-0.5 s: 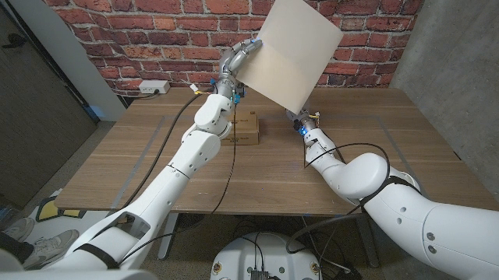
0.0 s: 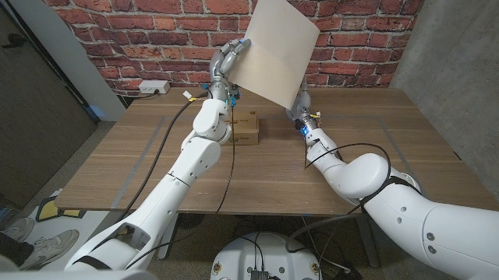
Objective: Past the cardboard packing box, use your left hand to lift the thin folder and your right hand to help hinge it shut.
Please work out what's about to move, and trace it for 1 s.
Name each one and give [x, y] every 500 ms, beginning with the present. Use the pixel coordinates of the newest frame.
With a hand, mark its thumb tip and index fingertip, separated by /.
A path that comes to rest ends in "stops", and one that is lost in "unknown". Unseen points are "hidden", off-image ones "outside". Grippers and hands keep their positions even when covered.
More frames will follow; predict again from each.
thin beige folder: [274, 51] [267, 53] [261, 58]
left robot hand: [249, 40]/[248, 40] [240, 44]/[239, 43] [235, 49]/[233, 48]
right robot hand: [304, 76]/[286, 84] [309, 73]/[289, 82] [314, 71]/[292, 78]

